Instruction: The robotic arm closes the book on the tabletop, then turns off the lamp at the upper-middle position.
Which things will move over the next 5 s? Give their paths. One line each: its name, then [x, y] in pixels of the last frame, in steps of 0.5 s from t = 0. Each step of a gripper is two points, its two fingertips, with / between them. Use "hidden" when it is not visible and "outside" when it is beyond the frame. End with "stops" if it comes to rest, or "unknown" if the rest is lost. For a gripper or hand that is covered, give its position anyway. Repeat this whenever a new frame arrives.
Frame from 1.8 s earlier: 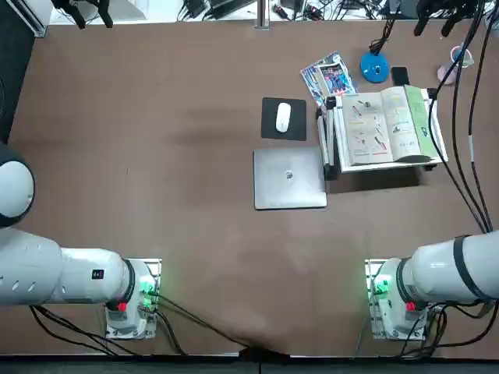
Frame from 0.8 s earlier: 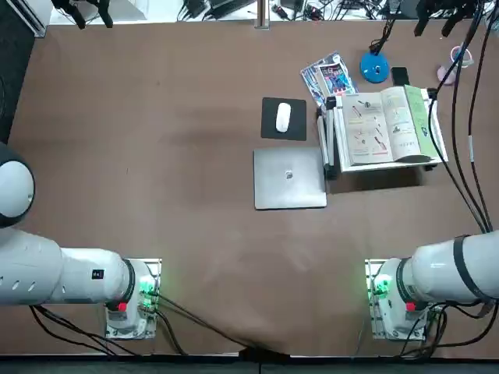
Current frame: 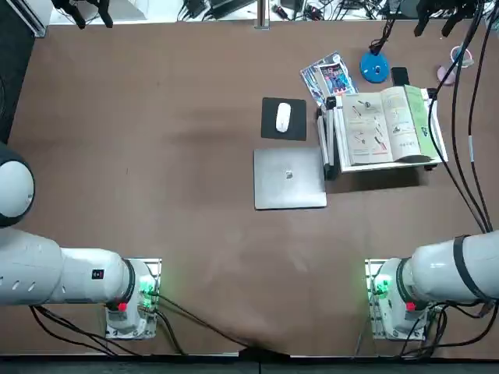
right gripper: [416, 36]/[444, 36] [416, 36]/[444, 36] [417, 36]/[444, 37] [422, 38]/[449, 39] [435, 42]/[462, 44] [444, 48]/[469, 55] [448, 62]/[469, 74] [444, 79]/[458, 93] [436, 90]/[445, 105] [430, 96]/[438, 111] [425, 103]/[432, 116]

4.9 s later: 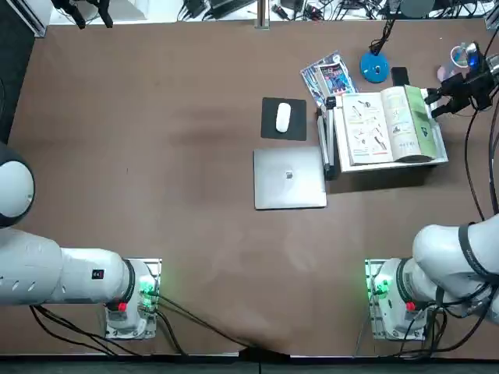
book with colorful cover: [389, 126] [389, 126] [389, 126] [389, 126] [389, 126] [390, 124] [391, 122] [391, 121] [389, 120] [380, 120] [371, 123]
right gripper: [426, 102]/[433, 115] [423, 107]/[429, 119] [422, 107]/[428, 118] [419, 106]/[428, 117] [418, 106]/[427, 116] [419, 102]/[429, 113] [420, 94]/[432, 106] [417, 82]/[435, 95] [409, 75]/[429, 88] [394, 69]/[412, 81] [375, 70]/[391, 85]

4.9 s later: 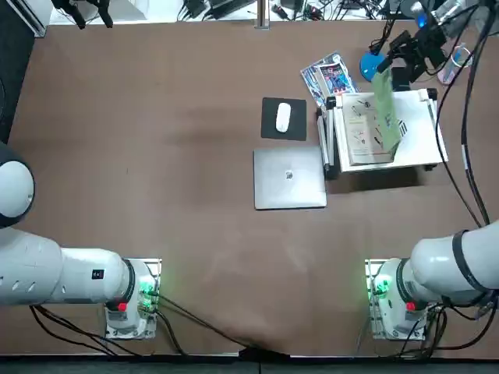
right gripper: [379, 69]/[395, 84] [360, 75]/[375, 91] [353, 88]/[372, 99] [352, 98]/[369, 103] [352, 107]/[361, 110] [349, 113]/[354, 115] [348, 111]/[354, 113] [348, 99]/[361, 102] [352, 83]/[371, 87] [358, 78]/[372, 81] [365, 74]/[372, 75]

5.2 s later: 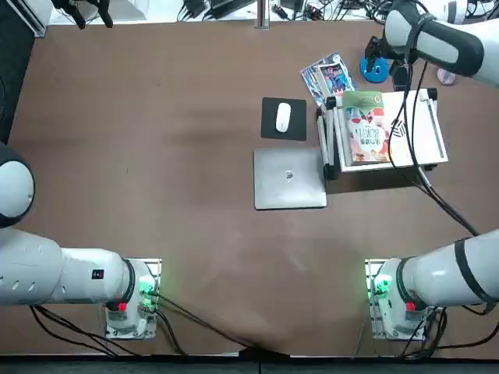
right gripper: [368, 72]/[373, 72] [370, 68]/[374, 68] [372, 64]/[375, 64] [372, 61]/[375, 61] [371, 62]/[374, 62] [370, 64]/[373, 64] stops

